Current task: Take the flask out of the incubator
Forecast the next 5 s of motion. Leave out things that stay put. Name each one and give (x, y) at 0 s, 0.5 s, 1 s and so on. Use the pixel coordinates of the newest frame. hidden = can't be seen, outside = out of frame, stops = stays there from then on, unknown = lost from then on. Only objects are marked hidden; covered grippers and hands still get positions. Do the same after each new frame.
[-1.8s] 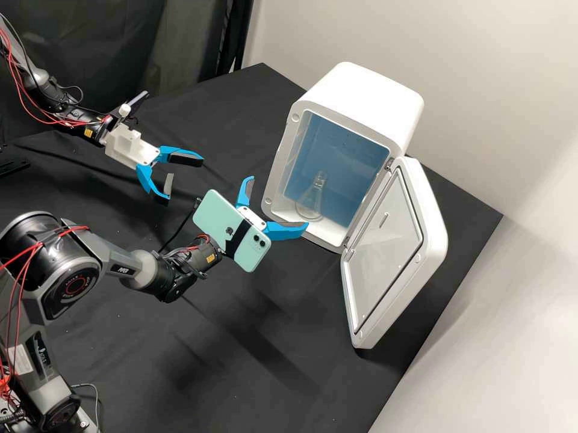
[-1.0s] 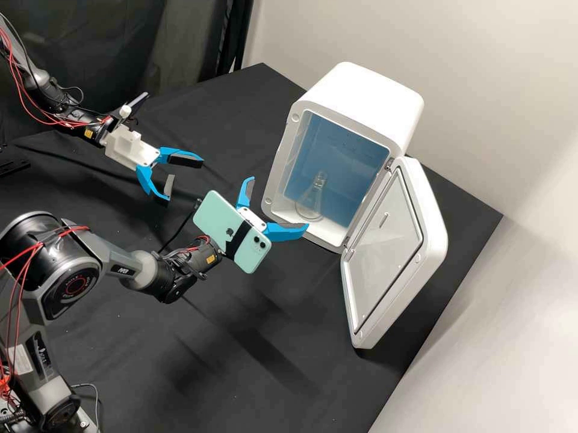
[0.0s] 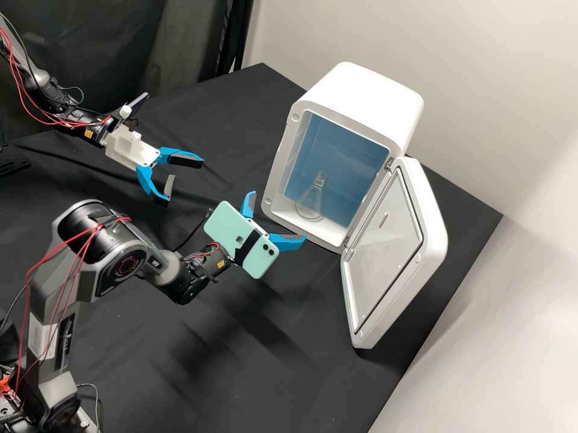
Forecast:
robot's right gripper: (275, 223) (289, 234) (298, 229) (302, 222) (304, 220) (310, 220) (325, 217) (323, 214) (306, 194) (317, 195) (314, 199)

